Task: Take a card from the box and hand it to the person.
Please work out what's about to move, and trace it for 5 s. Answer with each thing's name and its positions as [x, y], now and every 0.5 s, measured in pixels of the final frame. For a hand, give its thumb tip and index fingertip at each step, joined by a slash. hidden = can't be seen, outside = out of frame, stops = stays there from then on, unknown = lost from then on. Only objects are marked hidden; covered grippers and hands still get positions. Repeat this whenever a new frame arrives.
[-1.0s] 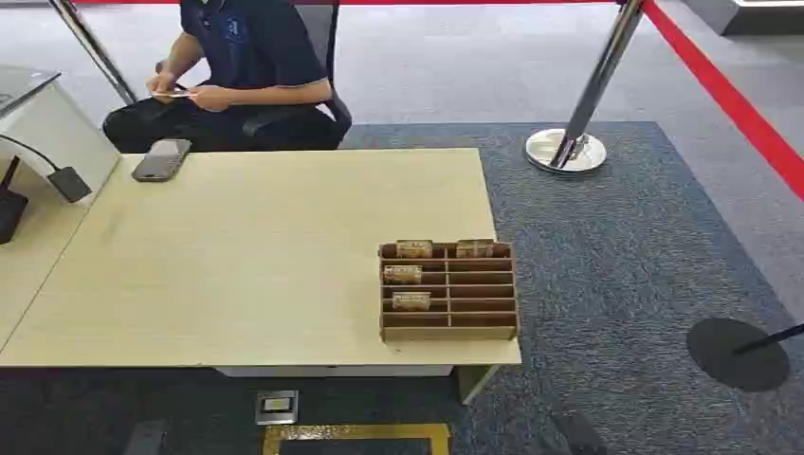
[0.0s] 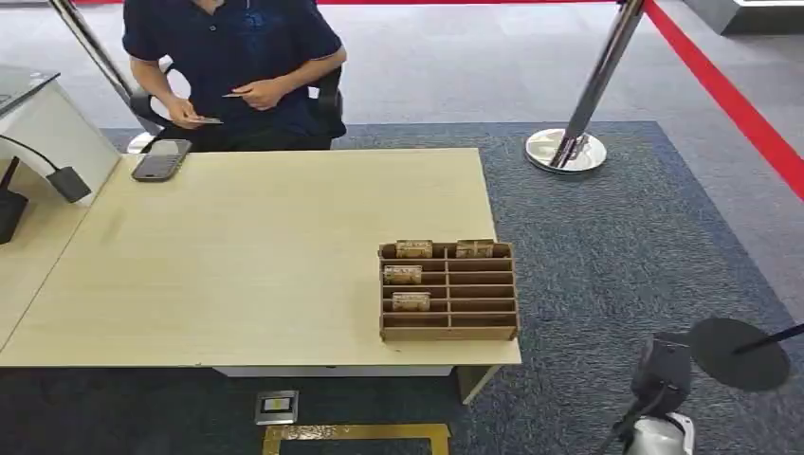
shiny gold card: [239, 94] [215, 94] [191, 93] [177, 94] [204, 100] [226, 103] [224, 101] [198, 98] [192, 95] [211, 101] [241, 102]
right robot hand: [643, 367]/[658, 339] [598, 312]/[607, 269] [553, 257]/[555, 199] [514, 214]/[513, 146] [498, 214]/[511, 158] [485, 219]/[504, 174] [474, 232]/[487, 192] [465, 242]/[475, 203] [465, 249]/[474, 208] [472, 254]/[478, 217] [476, 256]/[480, 224]
human hand on the left: [197, 117]/[200, 124] [184, 107]/[187, 115] [171, 96]/[175, 105] [166, 90]/[169, 98] [191, 98]/[194, 106] [215, 103]/[215, 111] [214, 101]/[214, 110] [190, 96]/[192, 104] [188, 92]/[190, 101] [203, 100]/[206, 107] [235, 106]/[230, 113]
human hand on the right: [234, 90]/[242, 98] [218, 91]/[223, 98] [201, 91]/[203, 99] [193, 93]/[192, 100] [215, 98]/[218, 104] [230, 98]/[236, 105] [225, 96]/[231, 103] [205, 95]/[207, 103] [197, 93]/[198, 100] [215, 98]/[220, 105] [240, 97]/[250, 102]

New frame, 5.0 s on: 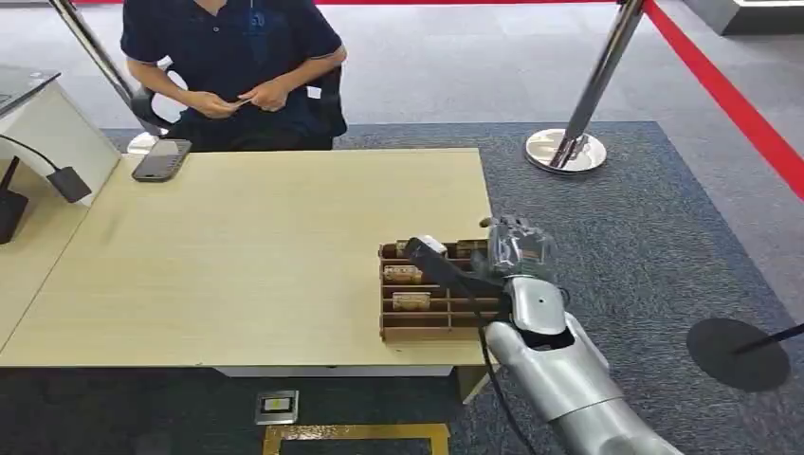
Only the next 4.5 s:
tan printed card: [475, 250] [475, 250] [474, 249] [467, 244] [462, 234] [446, 209] [405, 169] [327, 165] [291, 182] [256, 196]
shiny gold card: [241, 102] [228, 103] [197, 101] [190, 108] [220, 152] [240, 180] [242, 184] [242, 184] [241, 183] [233, 182]
right robot hand: [476, 256]/[480, 224] [478, 254]/[479, 237] [476, 253]/[474, 241] [472, 249]/[470, 238] [465, 237]/[464, 225] [451, 215]/[446, 205] [414, 183]/[402, 176] [348, 176]/[339, 164] [331, 189]/[323, 168] [362, 199]/[362, 138]
human hand on the left: [235, 106]/[230, 113] [223, 105]/[220, 112] [190, 99]/[192, 107] [178, 95]/[182, 104] [201, 105]/[208, 113] [209, 111]/[218, 119] [196, 115]/[204, 121] [183, 119]/[193, 125] [178, 114]/[187, 120] [186, 110]/[190, 119]
human hand on the right: [240, 97]/[250, 102] [230, 98]/[238, 103] [200, 97]/[202, 105] [191, 106]/[195, 113] [223, 146]/[229, 152] [250, 176]/[259, 184] [275, 181]/[288, 189] [313, 150]/[330, 155] [297, 166]/[310, 177] [239, 172]/[259, 193]

